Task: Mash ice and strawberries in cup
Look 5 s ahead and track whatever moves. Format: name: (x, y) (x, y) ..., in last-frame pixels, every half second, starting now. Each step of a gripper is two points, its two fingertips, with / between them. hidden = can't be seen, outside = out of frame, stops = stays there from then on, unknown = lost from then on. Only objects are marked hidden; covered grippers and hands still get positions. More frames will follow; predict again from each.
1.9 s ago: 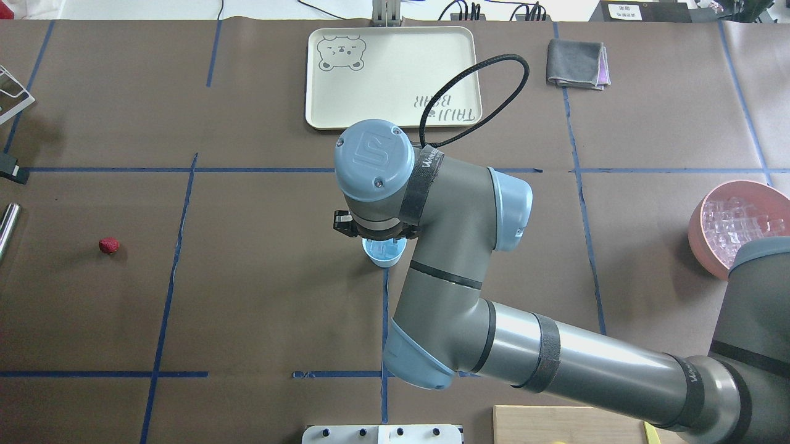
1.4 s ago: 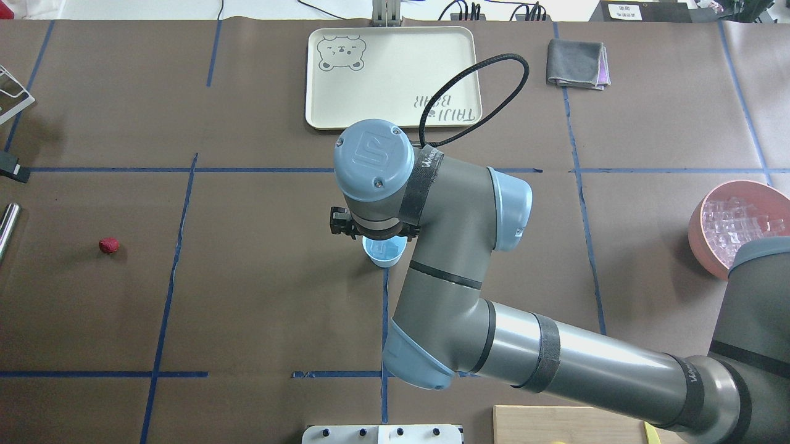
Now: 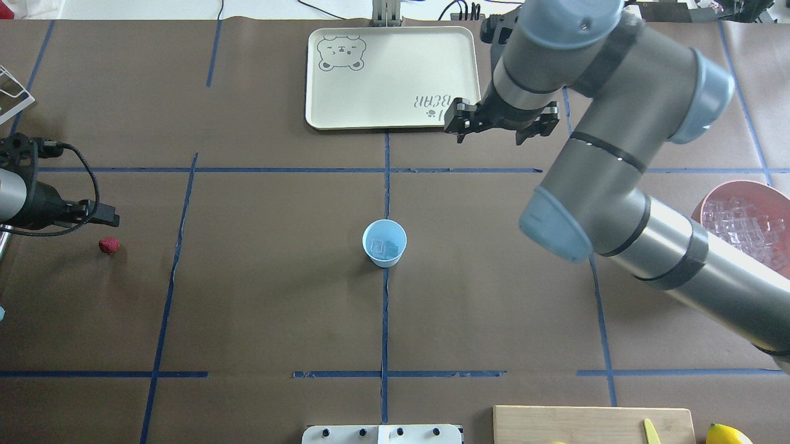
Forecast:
red strawberry: (109, 245) (109, 245) (109, 245) (109, 245) (110, 245) (155, 235) (232, 216) (349, 210) (379, 225) (382, 237) (387, 243)
robot's left gripper: (72, 222)/(116, 221) (80, 231)/(123, 231) (86, 237)/(128, 237) (91, 239)/(129, 240) (104, 241)/(118, 242) (115, 236)/(130, 236) (215, 210)/(231, 208) (346, 202)/(362, 197) (372, 227)/(389, 222) (372, 228)/(390, 223) (357, 230)/(403, 220)
robot's right gripper: (461, 138)/(515, 140) (512, 104)/(567, 107) (522, 103)/(578, 106) (529, 102)/(584, 105) (541, 99)/(596, 102) (630, 97)/(684, 93) (778, 122)/outside outside stops

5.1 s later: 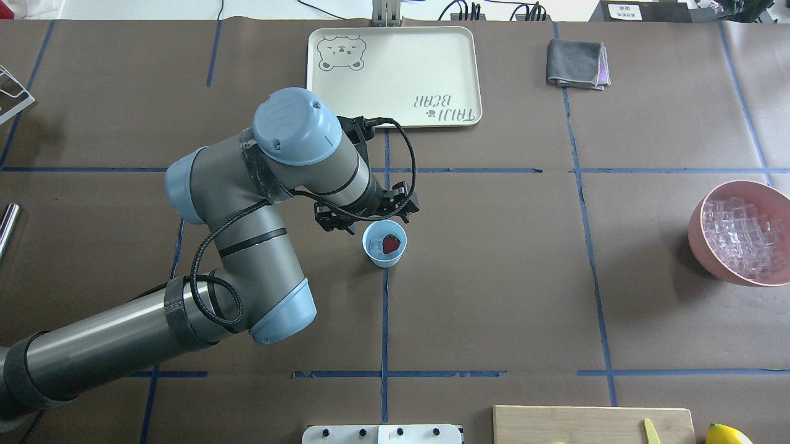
robot's left gripper: (355, 229)/(404, 219) (327, 211)/(377, 204) (238, 189)/(288, 187) (114, 175)/(165, 184) outside/(34, 206) outside outside/(8, 222) outside/(22, 224) outside/(25, 230) outside/(27, 233) (4, 234)/(19, 234)

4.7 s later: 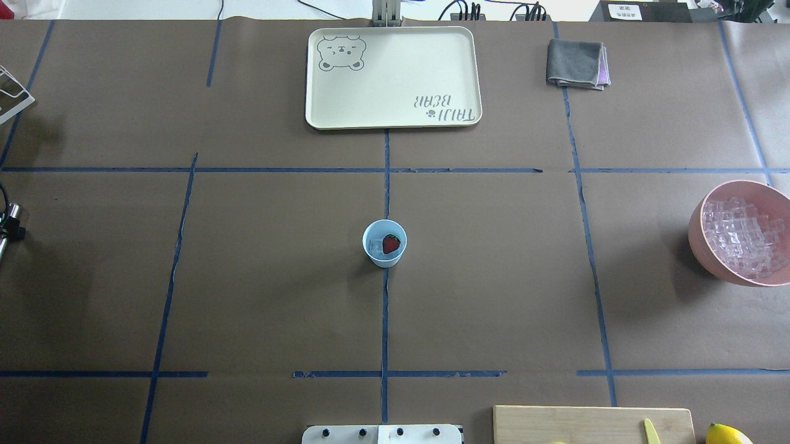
steel muddler with black tip: (2, 244) (10, 244) (49, 215) (106, 168) (162, 129) (204, 148) (251, 160) (303, 164) (337, 169) (367, 173) (373, 186)
robot's left gripper: outside/(24, 234) (9, 231)/(23, 231) (41, 185)/(54, 186) (92, 102)/(106, 106) (168, 94)/(184, 100) (194, 107)/(211, 115) (255, 136)/(271, 146) (297, 136)/(313, 145) (344, 142)/(359, 151) (366, 144)/(381, 153) (369, 154)/(384, 163)

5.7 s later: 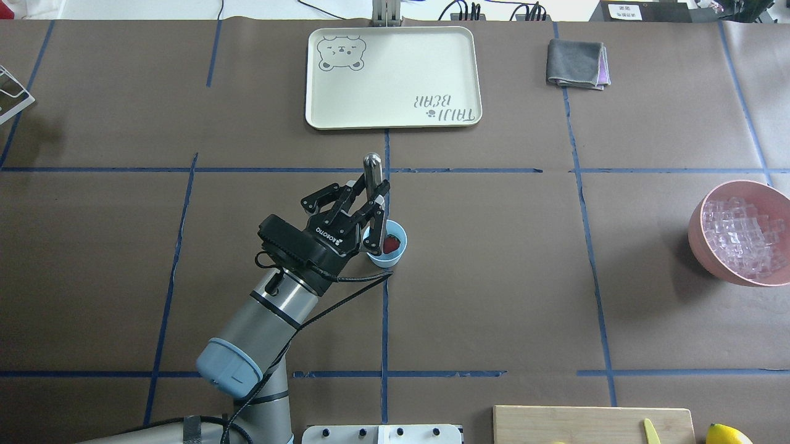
steel muddler with black tip: (375, 205) (378, 211) (382, 216) (384, 220) (384, 221) (385, 212) (375, 181) (347, 141) (288, 126) (203, 130) (103, 151)
robot's left gripper: (373, 174)/(388, 183) (375, 181)/(389, 189) (381, 188)/(395, 196) (381, 195)/(396, 203) (382, 196)/(396, 203) (384, 187)/(399, 195) (370, 153)/(387, 161) (342, 109)/(358, 117) (276, 86)/(288, 91) (201, 100)/(211, 101) (105, 127)/(116, 124)

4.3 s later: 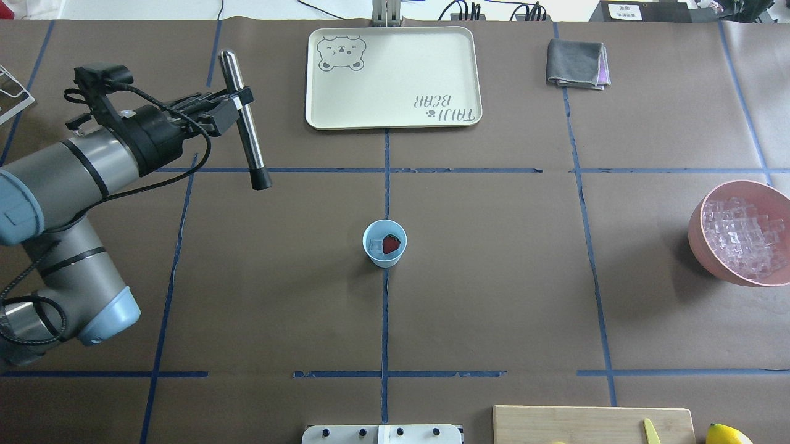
steel muddler with black tip: (244, 121) (144, 142) (51, 175) (20, 195) hidden hidden (2, 237) stops
robot's left gripper: (239, 91)/(249, 93) (140, 112)/(150, 110) (59, 151)/(70, 148) (11, 188)/(23, 187) outside outside outside/(3, 222) outside/(3, 224) outside/(5, 230) outside outside

